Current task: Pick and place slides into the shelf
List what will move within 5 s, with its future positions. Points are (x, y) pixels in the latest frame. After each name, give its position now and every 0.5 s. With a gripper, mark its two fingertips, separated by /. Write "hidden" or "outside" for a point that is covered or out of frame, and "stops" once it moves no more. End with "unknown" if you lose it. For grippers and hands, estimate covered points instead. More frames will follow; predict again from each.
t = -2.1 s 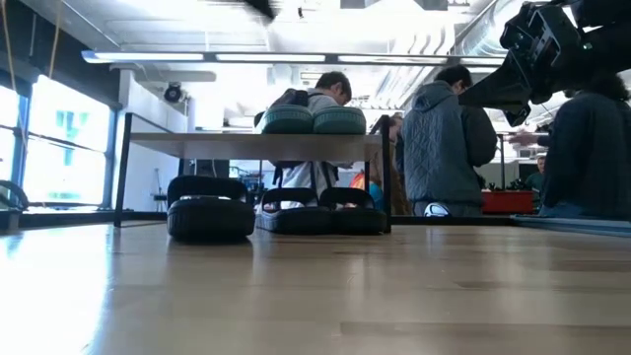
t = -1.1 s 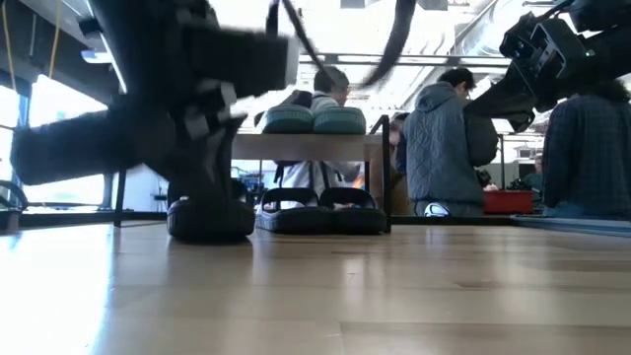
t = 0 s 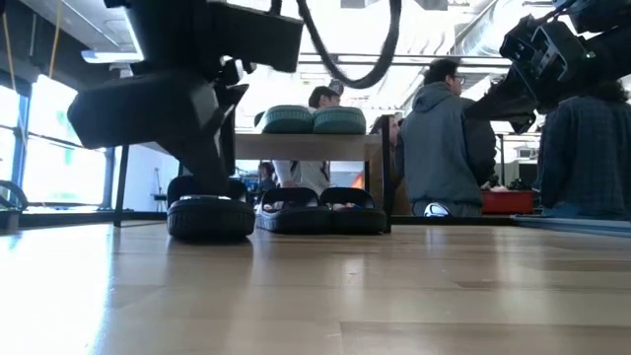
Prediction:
black slide sandal: (210, 210) (210, 210) (211, 210) (200, 206) (209, 205) (217, 203) (220, 209) (222, 209) (223, 208) (225, 207) (228, 208)
robot's left gripper: (225, 161)/(218, 173) (213, 179)/(201, 198) (216, 207)/(205, 230) (189, 199)/(186, 204) (184, 191)/(181, 196) (206, 187)/(203, 191) (199, 209)/(196, 213) (204, 211)/(201, 215) (206, 209)/(204, 213) (208, 209)/(205, 212) (222, 210)/(219, 213)
robot's right gripper: (461, 115)/(461, 115) (463, 118)/(463, 118) (464, 122)/(464, 122) (466, 125)/(466, 125) stops

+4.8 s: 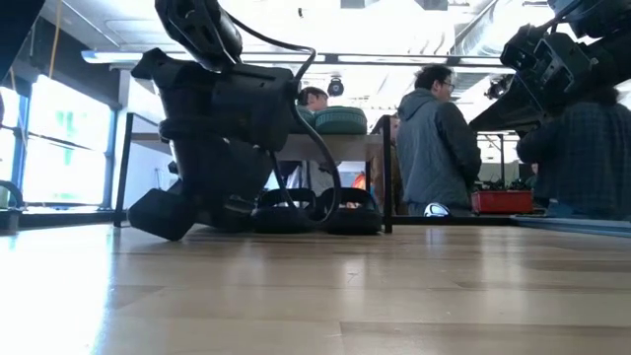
robot's left gripper: (213, 209)/(210, 212) (224, 210)/(221, 214) (231, 201)/(212, 223) (234, 182)/(212, 205) (215, 129)/(190, 149) outside outside outside outside outside outside

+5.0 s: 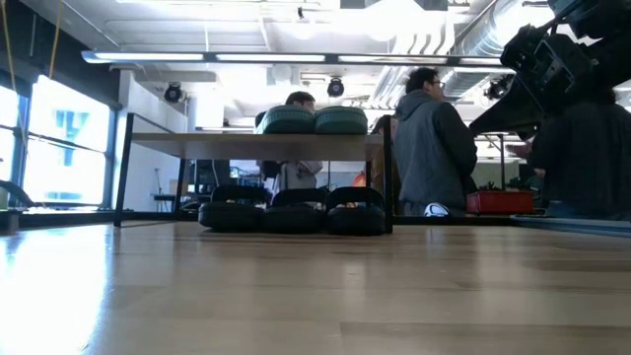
black slide sandal: hidden hidden hidden hidden hidden hidden hidden hidden hidden (79, 110) (77, 160)
robot's left gripper: outside outside outside outside outside outside outside outside outside (142, 89)/(142, 89) (133, 134)/(133, 134)

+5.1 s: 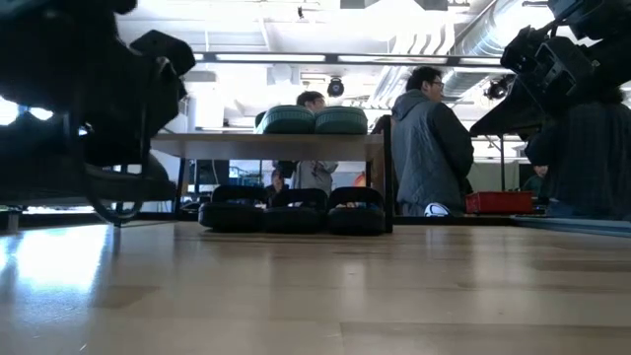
black slide sandal: (77, 170) (92, 178) (106, 187) (121, 196) (130, 203) (139, 209) (139, 209) (139, 209) (139, 209) (139, 209) (156, 209)
robot's left gripper: (137, 135)/(137, 135) (162, 151)/(162, 151) (168, 165)/(168, 165) (171, 171)/(171, 171) (186, 175)/(186, 175) (189, 176)/(173, 185) (189, 138)/(166, 149) (99, 102)/(89, 101) (16, 159)/(13, 159) (52, 215)/(52, 215) (103, 217)/(103, 218)

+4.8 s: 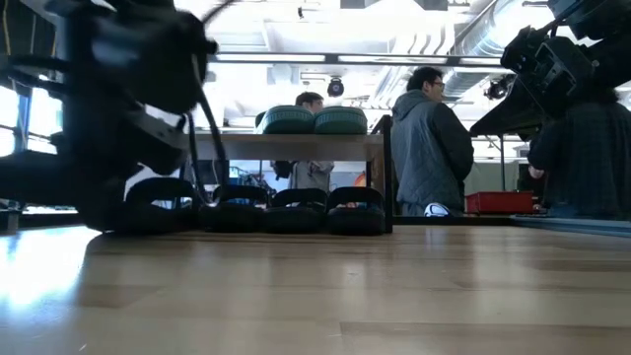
black slide sandal: (152, 209) (162, 208) (169, 208) stops
robot's left gripper: (91, 217)/(91, 217) (124, 216)/(124, 216) (137, 215)/(137, 215) (141, 206)/(140, 206) (168, 116)/(168, 116) outside outside outside outside outside outside
robot's right gripper: (469, 131)/(469, 131) (469, 131)/(469, 131) (469, 131)/(469, 131) (469, 131)/(469, 131) (469, 131)/(469, 131) (469, 131)/(469, 131) (469, 133)/(469, 133) (470, 133)/(470, 133) (453, 25)/(453, 25) outside outside

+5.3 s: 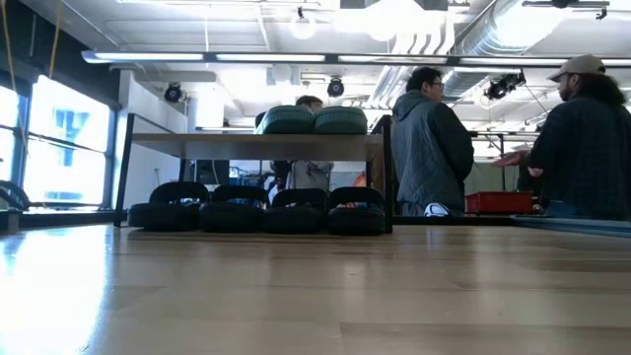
robot's left gripper: outside outside outside outside outside outside outside outside outside (141, 28)/(141, 28) (143, 44)/(143, 44)
robot's right gripper: outside outside outside outside outside outside outside outside outside (493, 34)/(493, 34) (488, 48)/(488, 48)

